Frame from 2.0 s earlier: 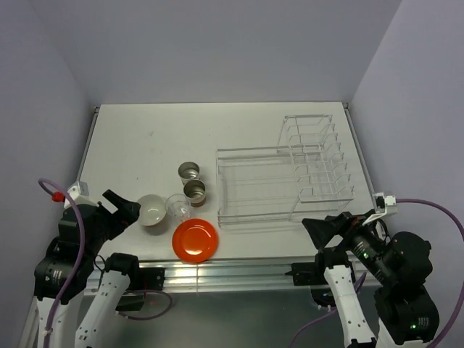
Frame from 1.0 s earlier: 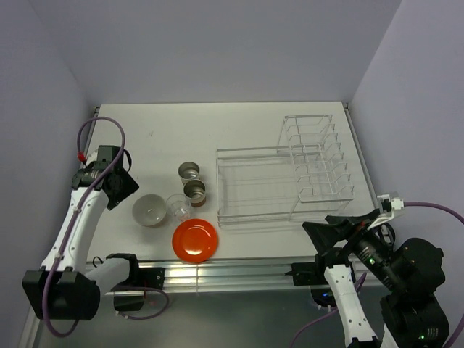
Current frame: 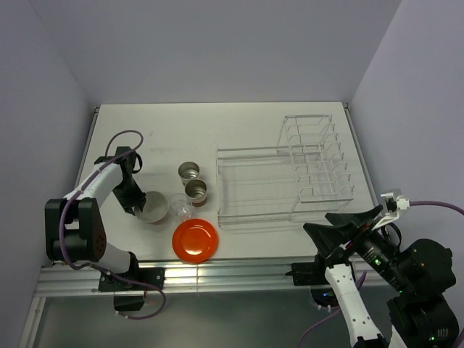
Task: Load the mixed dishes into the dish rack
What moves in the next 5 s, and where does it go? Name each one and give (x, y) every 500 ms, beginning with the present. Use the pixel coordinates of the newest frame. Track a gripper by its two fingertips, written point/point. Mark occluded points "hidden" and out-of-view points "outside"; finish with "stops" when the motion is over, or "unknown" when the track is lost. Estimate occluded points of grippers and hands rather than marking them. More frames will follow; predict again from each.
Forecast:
cream floral bowl: (152, 208) (152, 203) (145, 200) (140, 187) (145, 154) (167, 158) (180, 150) (225, 148) (234, 151) (236, 154) (237, 160)
robot's left gripper: (134, 214)/(140, 210) (137, 213)/(140, 212) (128, 210)/(130, 209) (121, 196)/(123, 195) (140, 162)/(141, 161) (157, 170)/(158, 169) (172, 160)/(173, 159) (222, 159)/(222, 158) (230, 161)/(230, 160) (232, 165)/(232, 164) (228, 169)/(229, 168)
robot's right gripper: (306, 221)/(326, 212) (307, 217)/(328, 209) (306, 213)/(327, 205) (303, 208)/(324, 201) (302, 205)/(320, 193) (286, 193)/(300, 185) (277, 170)/(288, 161) (266, 167)/(271, 154) (253, 167)/(257, 156) (250, 169)/(256, 159) (234, 170)/(251, 164)

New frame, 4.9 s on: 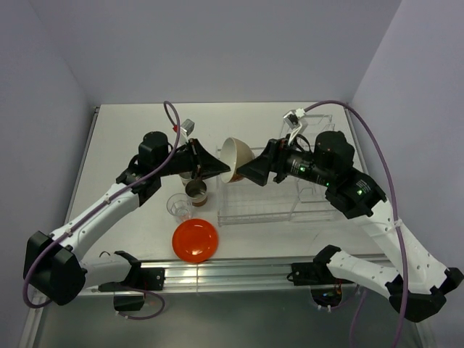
cream floral bowl: (237, 159) (236, 161) (234, 160) (234, 160) (234, 162) (237, 163) (242, 167) (246, 169) (248, 166) (247, 164) (243, 165)
robot's left gripper: (229, 169)/(229, 168) (227, 170)/(227, 169) (226, 168)/(226, 168) (225, 169)/(226, 169) (226, 171)/(226, 170) (227, 170)/(231, 165) (228, 174)/(234, 165) (227, 178)/(234, 168) (214, 185)/(225, 175) (198, 184)/(211, 175) (190, 187)/(204, 178)
robot's right gripper: (237, 169)/(252, 163) (229, 170)/(249, 165) (228, 162)/(248, 161) (229, 160)/(248, 160) (230, 164)/(248, 164) (232, 163)/(251, 164) (238, 166)/(257, 169) (242, 168)/(261, 171) (241, 165)/(263, 167) (236, 168)/(258, 168) (230, 167)/(253, 165)

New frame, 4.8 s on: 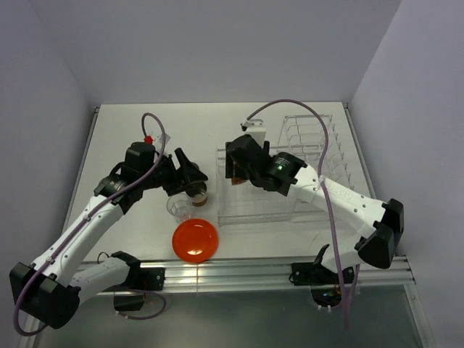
cream floral bowl: (243, 165) (244, 165) (247, 166) (253, 165) (261, 165) (264, 167) (265, 167) stops
robot's left gripper: (192, 186)/(206, 177) (188, 189)/(203, 181) (185, 192)/(200, 184) (184, 193)/(199, 185) (184, 194)/(198, 186) (182, 194)/(197, 187) (182, 195)/(196, 187) (181, 197)/(196, 189) (180, 197)/(195, 189) (177, 200)/(192, 192) (172, 202)/(188, 194)
robot's right gripper: (230, 166)/(252, 165) (232, 166)/(255, 163) (235, 166)/(255, 161) (242, 167)/(260, 161) (250, 168)/(267, 162) (257, 168)/(273, 161) (259, 168)/(275, 161) (259, 168)/(274, 160) (256, 171)/(274, 162) (252, 173)/(272, 163) (248, 174)/(269, 165)

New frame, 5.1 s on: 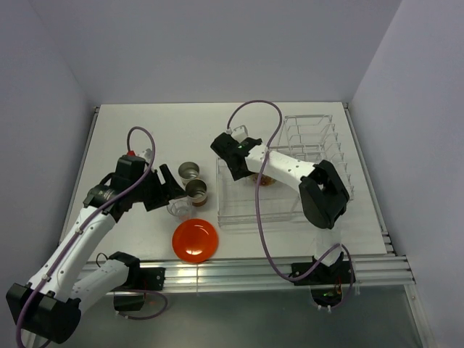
clear drinking glass: (180, 207) (180, 207) (180, 207) (178, 203) (169, 183) (196, 179) (199, 178) (195, 180) (194, 182) (192, 185) (201, 180)
robot's left gripper: (168, 202)/(185, 193) (156, 205)/(173, 197) (160, 208)/(172, 202) (168, 208)/(168, 208) (158, 190)/(159, 190) (186, 183)/(186, 183) (197, 185)/(197, 185) (194, 187)/(194, 187) (194, 187)/(194, 187) (198, 195)/(188, 185) (196, 210)/(188, 200)
robot's right gripper: (246, 174)/(268, 165) (238, 171)/(262, 164) (237, 165)/(267, 159) (250, 165)/(280, 161) (244, 170)/(273, 165) (229, 178)/(252, 171) (223, 185)/(238, 177) (210, 184)/(220, 177) (200, 181)/(208, 176) (199, 183)/(205, 179) (205, 177)/(215, 173)

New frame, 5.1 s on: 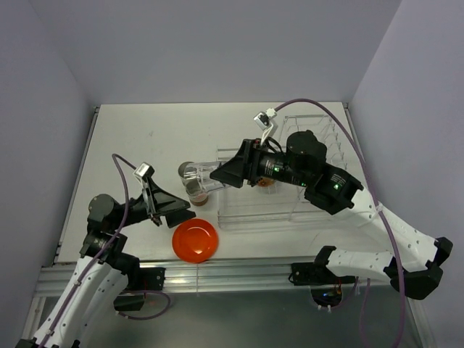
clear drinking glass: (205, 178) (220, 177) (232, 177) (240, 176) (247, 174) (251, 175) (243, 172) (233, 165) stops
robot's left gripper: (194, 213)/(190, 203) (183, 218)/(185, 209) (180, 223)/(183, 214) (178, 224)/(183, 213) (174, 225)/(181, 215) (173, 226)/(181, 216) (166, 224)/(177, 212) (159, 221)/(175, 207) (160, 213)/(177, 199) (166, 201)/(184, 188) (174, 197)/(189, 185)
robot's right gripper: (211, 173)/(222, 170) (224, 174)/(239, 172) (234, 175)/(251, 172) (238, 172)/(258, 169) (242, 171)/(262, 169) (246, 174)/(267, 172) (232, 174)/(252, 170) (224, 164)/(243, 159) (228, 163)/(246, 158) stops

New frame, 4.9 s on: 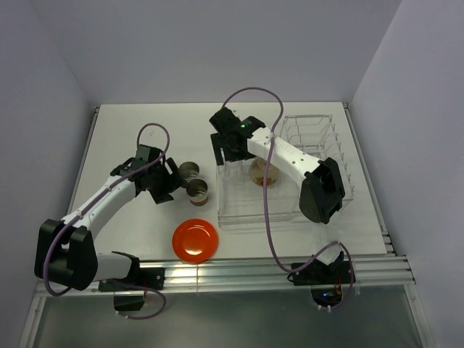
steel cup with brown band: (197, 192) (194, 191) (192, 187) (181, 188) (188, 194) (182, 196) (183, 194) (191, 187) (229, 173) (244, 173) (242, 183)
robot's left gripper: (173, 198)/(189, 186) (183, 194)/(191, 188) (185, 191)/(186, 190) (175, 188)/(176, 187) (191, 196)/(190, 195) (188, 195)/(187, 194) (187, 195)/(186, 194) (188, 200)/(187, 186) (169, 196)/(182, 180) (170, 186)/(186, 171) (176, 175)/(192, 163)
robot's right gripper: (224, 163)/(246, 158) (232, 153)/(258, 149) (241, 162)/(266, 158) (219, 178)/(237, 173) (212, 191)/(218, 182) (189, 205)/(197, 194) (180, 203)/(187, 194) (188, 193)/(200, 184) (222, 179)/(243, 174) (234, 180)/(254, 175) (233, 191)/(252, 185)

